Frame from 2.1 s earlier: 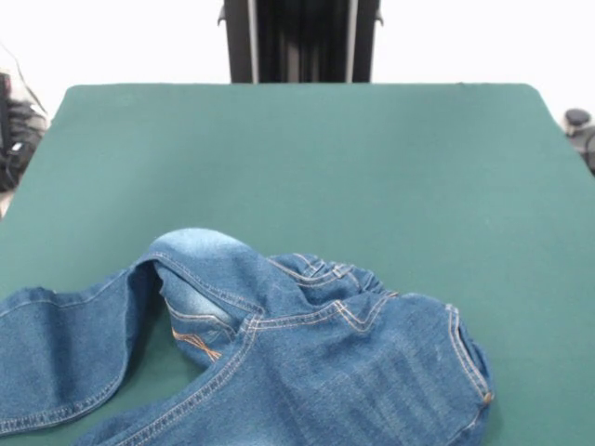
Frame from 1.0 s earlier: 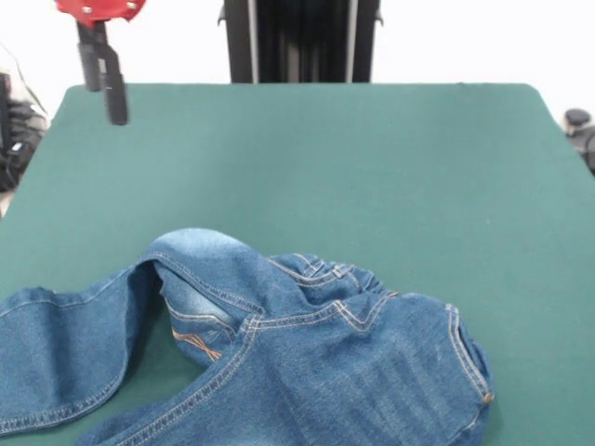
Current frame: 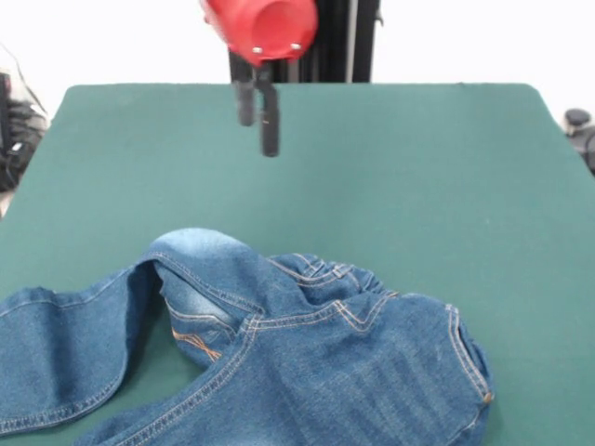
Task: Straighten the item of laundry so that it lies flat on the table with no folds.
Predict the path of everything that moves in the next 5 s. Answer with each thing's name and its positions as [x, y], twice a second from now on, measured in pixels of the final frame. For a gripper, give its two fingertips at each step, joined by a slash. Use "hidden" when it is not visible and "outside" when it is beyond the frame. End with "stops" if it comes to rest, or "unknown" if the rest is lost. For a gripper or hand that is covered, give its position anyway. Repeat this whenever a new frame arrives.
robot gripper: [271, 154]/[246, 124] [306, 177]/[284, 146] [327, 214]/[307, 180] [312, 274]/[297, 236] [347, 290]/[329, 251] [360, 302]/[340, 263] [361, 315]/[340, 276] [350, 320]/[332, 281] [342, 314]/[329, 275] [338, 311]/[327, 273] [333, 298]/[327, 280]

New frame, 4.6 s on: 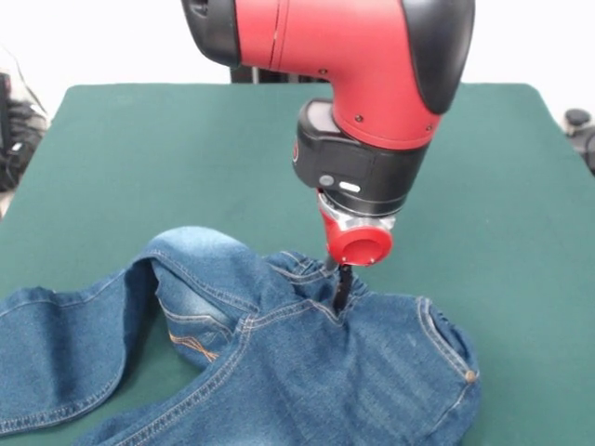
robot gripper: [337, 310]/[326, 272] [332, 295]/[327, 282] [324, 288]/[321, 280] [316, 210]/[314, 203] [323, 134]/[321, 127] [314, 159]/[312, 150] [308, 216]/[307, 189] [325, 246]/[323, 213] [345, 263]/[341, 229] [350, 268]/[345, 235] [350, 268]/[345, 235]

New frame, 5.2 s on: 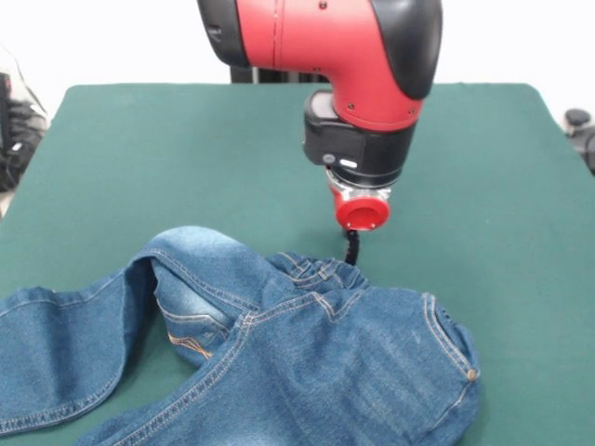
robot gripper: [350, 268]/[345, 235] [357, 272]/[351, 239] [363, 270]/[357, 234] [363, 260]/[357, 224] [362, 259]/[356, 222] [361, 262]/[355, 224] [359, 269]/[353, 231] [357, 277]/[351, 240] [350, 288]/[344, 250] [337, 294]/[330, 260] [333, 297]/[324, 266]

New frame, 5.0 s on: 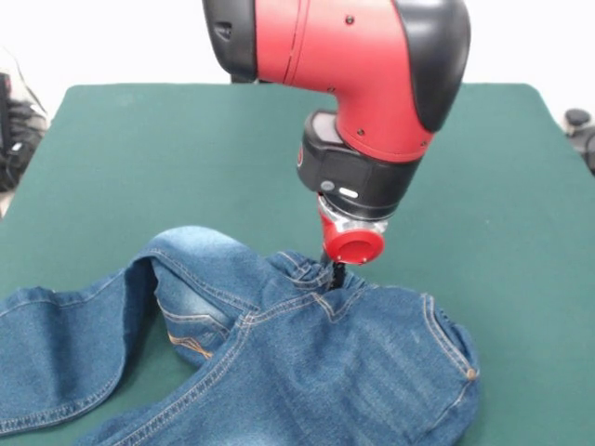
blue denim jeans: [258, 359] [258, 358] [258, 355] [255, 335] [257, 309] [271, 287] [286, 271] [295, 255] [303, 239] [315, 223] [335, 200]
robot gripper: [333, 297]/[324, 266] [325, 292]/[323, 283] [324, 282]/[323, 273] [331, 231]/[329, 223] [338, 180]/[337, 173] [364, 159]/[362, 153] [377, 140]/[375, 135] [382, 122]/[380, 116] [388, 104]/[386, 98] [403, 92]/[402, 86] [432, 80]/[430, 74]

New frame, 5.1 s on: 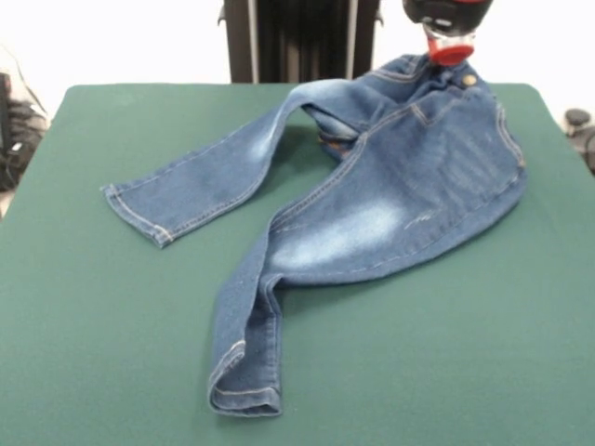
robot gripper: [438, 77]/[436, 72] [440, 110]/[438, 104] [429, 128]/[428, 120] [414, 85]/[430, 56] [383, 46]/[405, 18] [306, 80]/[335, 52] [233, 163]/[264, 136] [216, 197]/[245, 169] [201, 203]/[229, 173] [177, 191]/[206, 161] [162, 177]/[192, 148]

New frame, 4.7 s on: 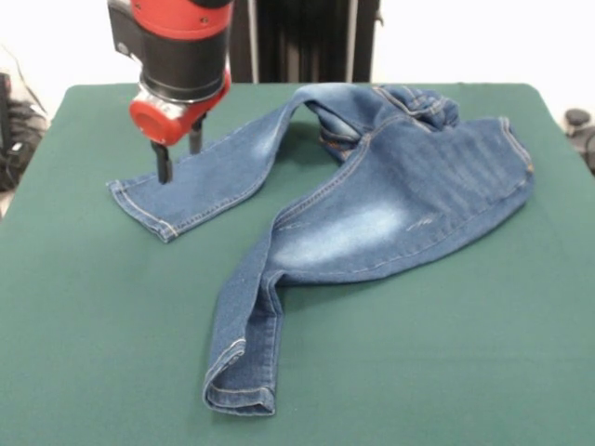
robot gripper: [165, 182]/[195, 152] [160, 174]/[189, 145] [165, 178]/[193, 150] [181, 203]/[205, 176] [182, 210]/[206, 183] [183, 211]/[204, 184] [180, 212]/[199, 185] [176, 214]/[194, 187] [174, 215]/[192, 188] [171, 217]/[188, 190] [160, 224]/[174, 196]

